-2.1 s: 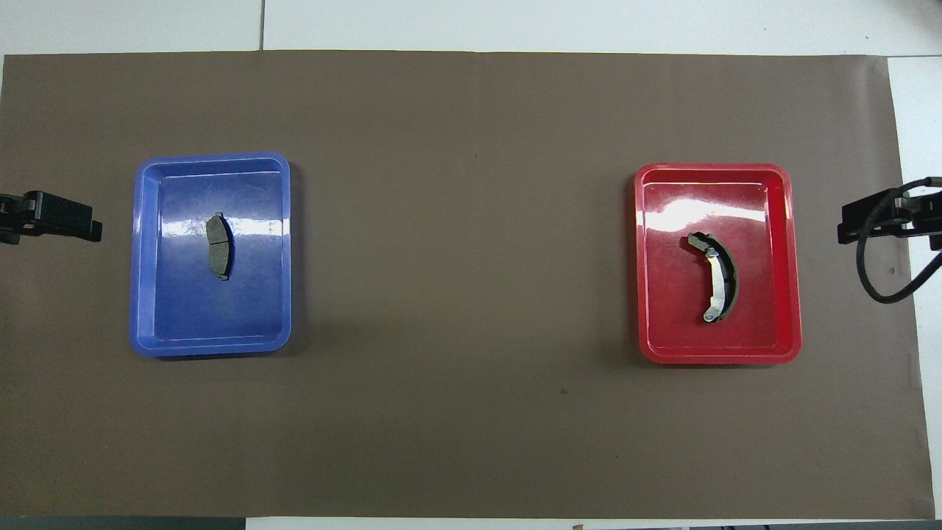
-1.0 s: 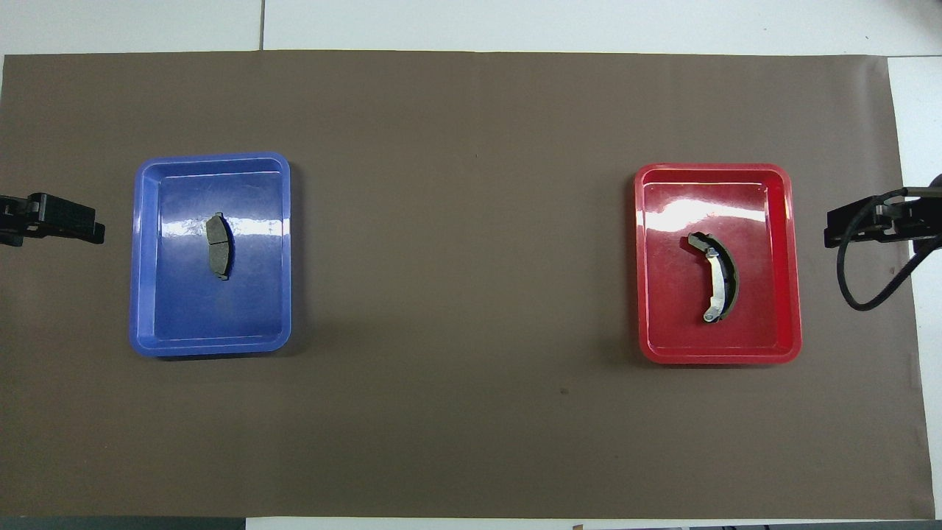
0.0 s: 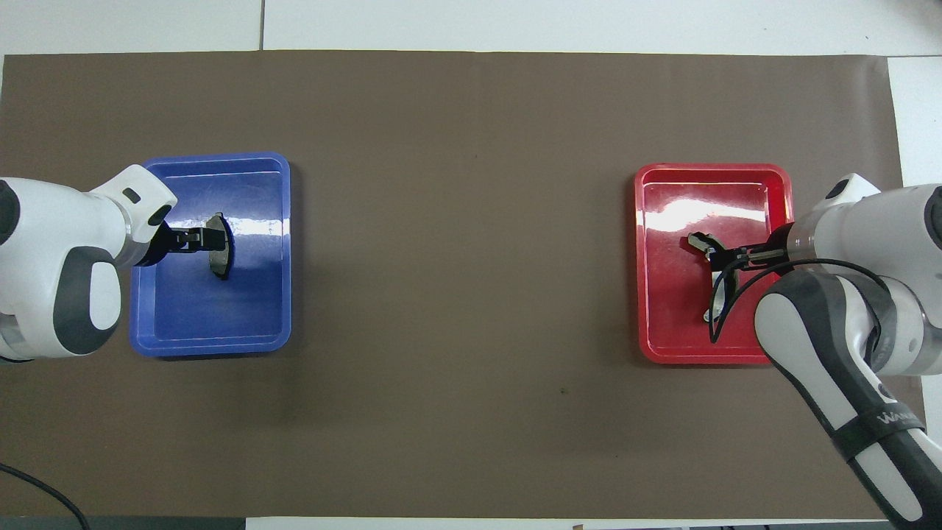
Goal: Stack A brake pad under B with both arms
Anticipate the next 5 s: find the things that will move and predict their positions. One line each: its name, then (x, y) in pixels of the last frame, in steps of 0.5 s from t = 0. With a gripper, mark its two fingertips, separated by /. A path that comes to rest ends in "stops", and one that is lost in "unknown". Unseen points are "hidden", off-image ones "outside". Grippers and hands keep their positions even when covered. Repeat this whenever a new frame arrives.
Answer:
small dark brake pad: (219, 246) (219, 246) (219, 246) (208, 236) (342, 238) hidden hidden (442, 256) (442, 256) (442, 256) hidden
curved black and silver brake shoe: (715, 275) (715, 275) (715, 275) (715, 275) (712, 282) (725, 262) (708, 247) (656, 242) (569, 235) hidden hidden
robot's left gripper: (216, 241)/(162, 244) (239, 241)/(189, 245) (229, 244)/(205, 246) (217, 235)/(195, 237) (352, 233)/(330, 234) (445, 254)/(424, 254) (458, 248)/(417, 248) (363, 212)/(305, 218) (195, 199)/(126, 211) (56, 207)/outside (63, 216)/outside
robot's right gripper: (774, 256)/(718, 261) (753, 259)/(701, 269) (745, 264)/(695, 273) (741, 271)/(698, 281) (728, 277)/(705, 283) (742, 261)/(717, 263) (745, 250)/(719, 250) (676, 246)/(650, 246) (594, 241)/(568, 240) (512, 240)/(487, 238) (485, 248)/(461, 246)

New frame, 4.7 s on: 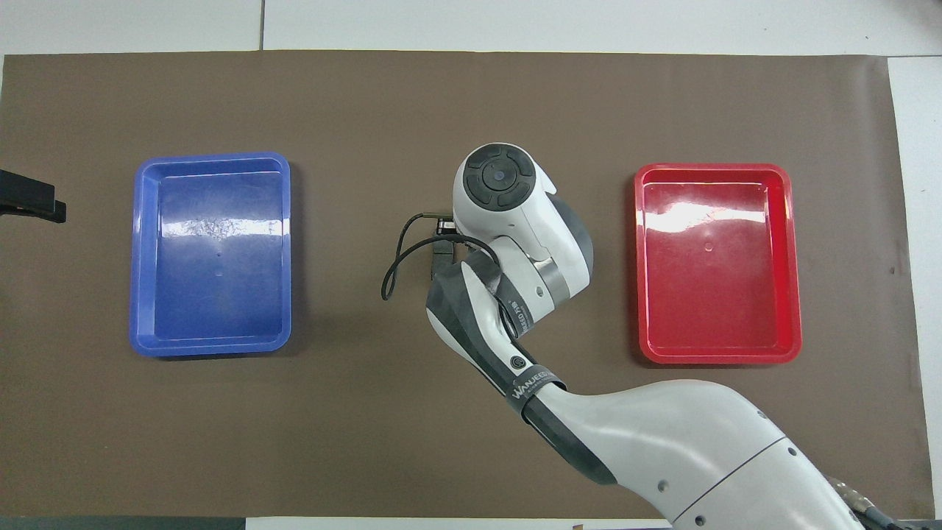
robot's left gripper: (55, 211)/outside (66, 218)/outside (70, 233)/outside stops
robot's right gripper: (496, 242)/(472, 239) (477, 250)/(454, 249) (471, 250)/(448, 249) (467, 244)/(443, 242) (466, 243)/(442, 242) (466, 244)/(441, 242) (479, 245)/(430, 242) (491, 248)/(441, 245) (520, 253)/(469, 253) (585, 234)/(528, 234) (765, 204)/(693, 197)

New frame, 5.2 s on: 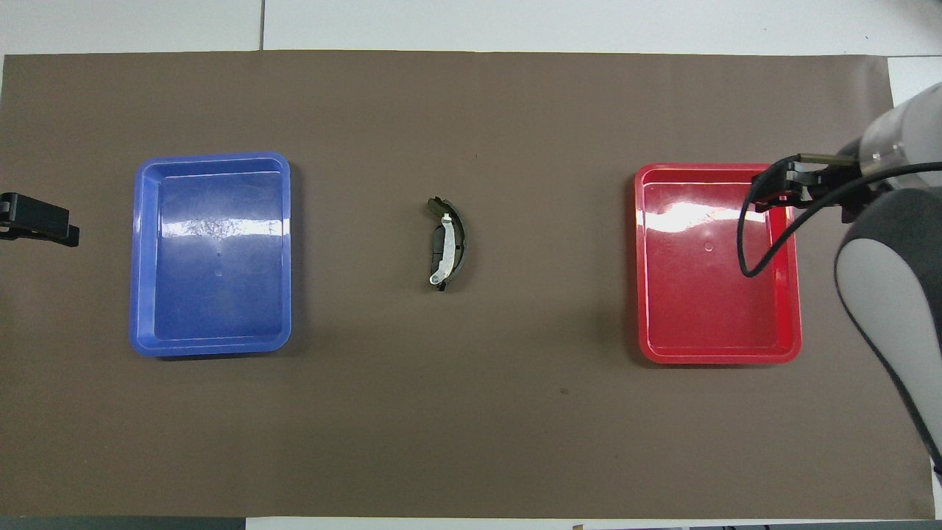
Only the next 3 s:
robot's right gripper: (850, 215)/(768, 206) (938, 249)/(845, 237) (921, 243)/(830, 233) stops

